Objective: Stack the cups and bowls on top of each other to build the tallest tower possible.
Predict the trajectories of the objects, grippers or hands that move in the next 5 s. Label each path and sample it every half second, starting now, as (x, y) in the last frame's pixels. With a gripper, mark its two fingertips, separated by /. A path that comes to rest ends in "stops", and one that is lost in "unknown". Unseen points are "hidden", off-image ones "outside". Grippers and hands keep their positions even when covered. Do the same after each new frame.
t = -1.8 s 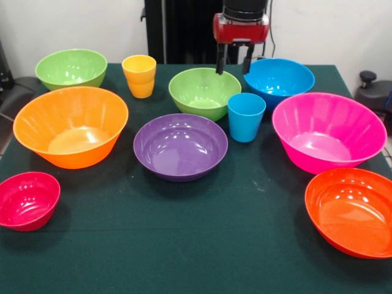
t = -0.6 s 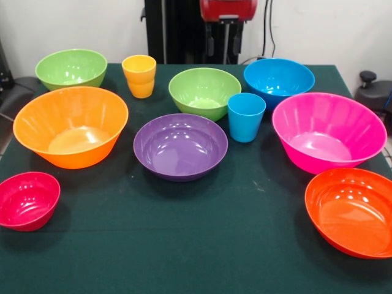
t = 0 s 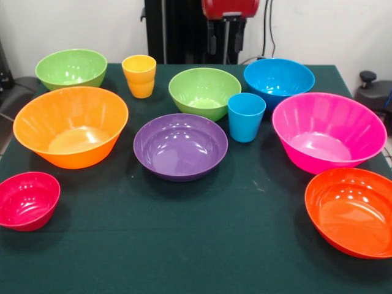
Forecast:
gripper: (237, 51)/(218, 52) (250, 59)/(231, 62) (256, 59)/(238, 64) (255, 58)/(237, 63) (248, 55)/(230, 59) (244, 59)/(227, 63) (235, 69)/(220, 73) (227, 78)/(213, 81) (218, 88)/(204, 92) (208, 90)/(192, 94) (204, 79)/(187, 82)

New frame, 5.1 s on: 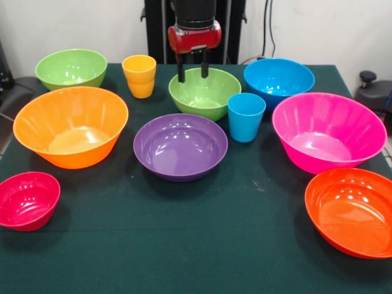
green bowl: (205, 94) (205, 94) (216, 86) (218, 86) (219, 82) (217, 83) (216, 83) (201, 83) (183, 80) (176, 76) (181, 79)
gripper: (206, 77)/(189, 81) (225, 73)/(209, 78) (252, 69)/(239, 76) (240, 66)/(227, 72) (226, 62)/(214, 67) (218, 66)/(207, 70) (223, 72)/(210, 77) (225, 75)/(217, 78) (212, 73)/(212, 73) (206, 67)/(206, 67) (215, 73)/(215, 73)

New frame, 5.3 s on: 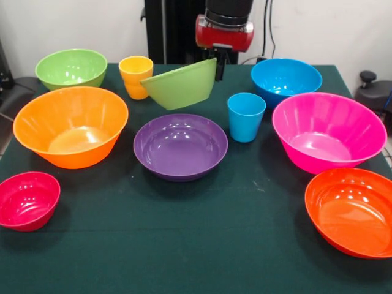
green bowl: (181, 85) (183, 96) (179, 114) (172, 122) (168, 124) (170, 113) (178, 87) (186, 74) (192, 79) (197, 88) (200, 90)
gripper: (216, 80)/(216, 80) (219, 93)/(219, 93) (218, 110)/(218, 110) (211, 121)/(211, 121) (206, 123)/(206, 123) (208, 116)/(208, 116) (215, 86)/(215, 86) (221, 69)/(221, 69) (226, 77)/(226, 77) (231, 79)/(224, 78) (236, 78)/(218, 74)

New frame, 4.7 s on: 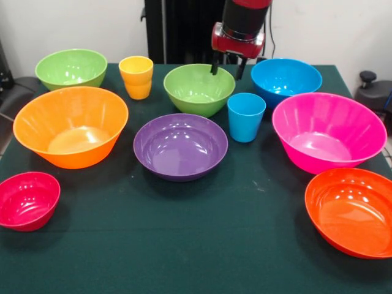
shallow purple bowl: (181, 147) (181, 147) (181, 147) (181, 147) (181, 147) (181, 147) (181, 147) (185, 148) (189, 149) stops
gripper: (236, 80)/(218, 76) (236, 77)/(219, 72) (241, 82)/(222, 76) (239, 97)/(219, 91) (238, 106)/(216, 99) (229, 127)/(207, 119) (221, 142)/(201, 134) (218, 152)/(199, 145) (219, 155)/(200, 148) (221, 155)/(201, 148) (223, 152)/(203, 145)

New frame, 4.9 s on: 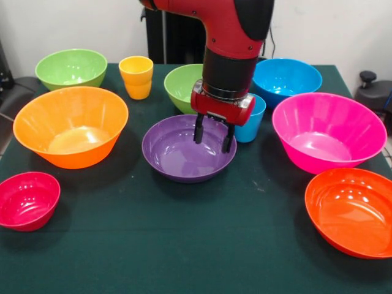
shallow purple bowl: (189, 149) (189, 149) (189, 149) (189, 149) (189, 149) (189, 149) (189, 149) (189, 149) (186, 150) (181, 148) (179, 147)
gripper: (222, 153)/(202, 145) (226, 151)/(205, 143) (227, 151)/(206, 144) (231, 151)/(210, 144) (232, 151)/(211, 144) (235, 154)/(214, 147) (235, 159)/(214, 152) (235, 169)/(215, 162) (226, 169)/(220, 167) (221, 167)/(217, 165) (218, 162)/(216, 161)

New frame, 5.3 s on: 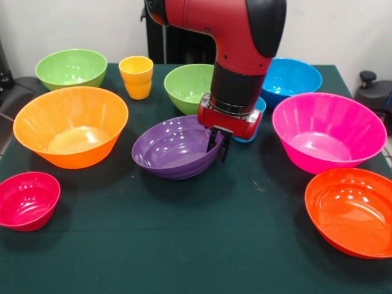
shallow purple bowl: (178, 147) (178, 147) (179, 147) (181, 148) (185, 151) (189, 155) stops
gripper: (217, 162)/(215, 161) (217, 162)/(215, 161) (218, 158)/(217, 157) (219, 155)/(219, 155) (230, 159)/(209, 151) (230, 154)/(208, 146) (214, 158)/(190, 149) (208, 168)/(182, 159) (174, 159)/(148, 149) (96, 155)/(72, 143) (39, 183)/(14, 169)

